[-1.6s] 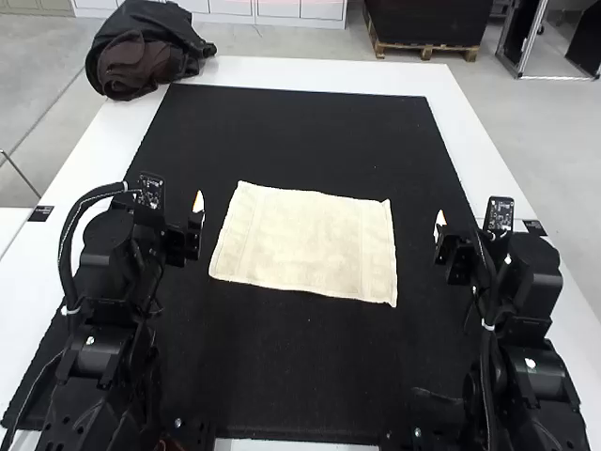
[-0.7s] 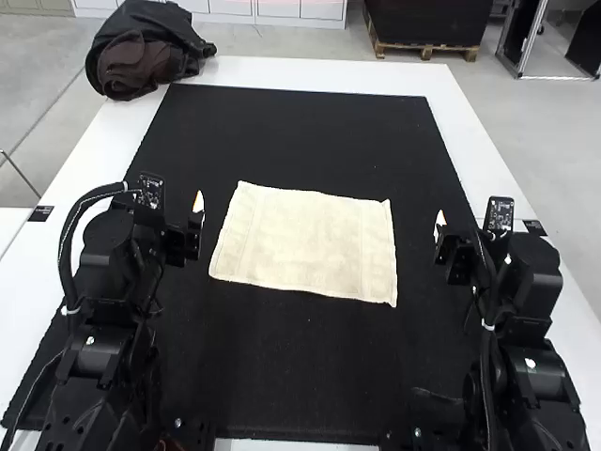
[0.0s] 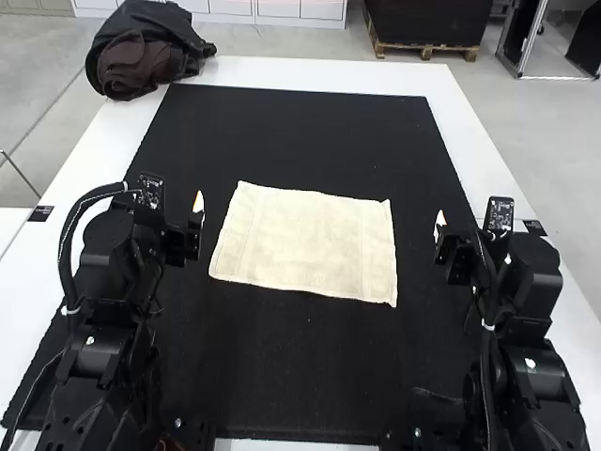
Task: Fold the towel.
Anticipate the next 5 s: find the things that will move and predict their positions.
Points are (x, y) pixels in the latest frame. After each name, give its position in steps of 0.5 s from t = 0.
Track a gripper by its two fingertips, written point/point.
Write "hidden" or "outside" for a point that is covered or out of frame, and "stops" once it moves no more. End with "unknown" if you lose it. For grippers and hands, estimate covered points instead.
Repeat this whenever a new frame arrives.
robot's left gripper: (150, 186)/(199, 195) (150, 186)/(199, 195) (150, 186)/(199, 195) (150, 186)/(199, 195) (145, 171)/(196, 181) (108, 88)/(170, 94) (153, 103)/(199, 108) (179, 187)/(217, 191) (200, 189)/(233, 194) (210, 191)/(241, 197) (215, 197)/(246, 204)
robot's right gripper: (444, 212)/(491, 212) (444, 212)/(491, 212) (444, 212)/(491, 212) (444, 212)/(491, 212) (444, 212)/(492, 205) (490, 126)/(555, 119) (449, 133)/(493, 130) (425, 181)/(464, 178) (403, 202)/(438, 198) (393, 202)/(426, 199) (378, 214)/(409, 211)

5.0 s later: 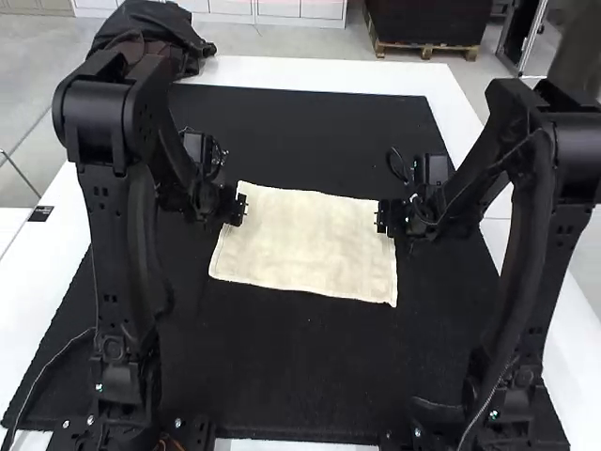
cream towel: (307, 242) (307, 242) (308, 241) (305, 240) (301, 239) (300, 236) (298, 236) (297, 246) (297, 258) (296, 264) (294, 267)
robot's left gripper: (215, 197)/(246, 204) (216, 198)/(247, 204) (223, 202)/(243, 206) (237, 204)/(237, 204) (226, 197)/(226, 197) (224, 184)/(224, 184) (216, 186)/(216, 186) (208, 206)/(208, 206) (206, 226)/(206, 226) (204, 246)/(204, 246) (196, 233)/(203, 234)
robot's right gripper: (378, 214)/(409, 211) (375, 216)/(405, 213) (375, 215)/(402, 213) (388, 212)/(388, 212) (384, 203)/(384, 203) (387, 191)/(387, 191) (389, 194)/(389, 194) (390, 210)/(390, 210) (389, 235)/(389, 235) (388, 256)/(388, 256) (373, 263)/(402, 263)

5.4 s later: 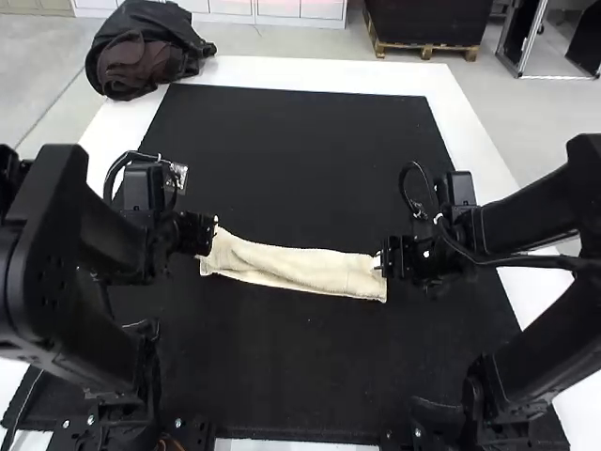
cream towel: (292, 268) (292, 268) (292, 268) (293, 267) (297, 260) (294, 257) (280, 259) (269, 256) (257, 254) (248, 255) (242, 260)
robot's left gripper: (177, 211)/(215, 218) (174, 196)/(213, 201) (172, 192)/(212, 195) (172, 189)/(212, 191) (151, 185)/(192, 183) (151, 189)/(192, 186) (148, 189)/(189, 186) (147, 189)/(189, 185) (147, 188)/(188, 184) (147, 188)/(188, 184) (135, 185)/(177, 178)
robot's right gripper: (373, 262)/(402, 260) (372, 267)/(400, 266) (368, 265)/(396, 262) (376, 263)/(392, 261) (381, 266)/(381, 266) (378, 220)/(378, 220) (324, 221)/(324, 221) (290, 214)/(290, 214) (257, 213)/(257, 213) (229, 217)/(229, 217) (206, 205)/(228, 203)

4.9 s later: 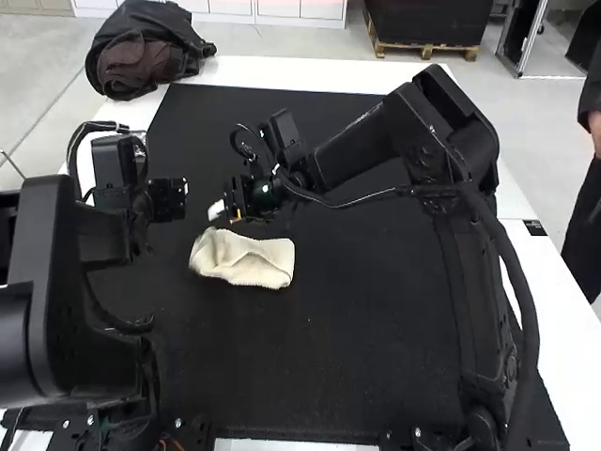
robot's left gripper: (140, 185)/(182, 179) (126, 183)/(169, 175) (125, 182)/(169, 174) (125, 180)/(168, 172) (125, 180)/(168, 172) (124, 176)/(168, 168) (119, 137)/(164, 130) (163, 73)/(208, 69) (148, 38)/(199, 34) (82, 31)/(148, 29) (105, 96)/(170, 102)
robot's right gripper: (211, 212)/(229, 210) (230, 176)/(231, 176) (233, 203)/(233, 203) (228, 230)/(228, 230) (223, 261)/(223, 261) (222, 217)/(222, 217) (263, 89)/(263, 89) outside/(385, 3) (459, 11)/(475, 13) (511, 28)/(555, 16) (500, 108)/(556, 122)

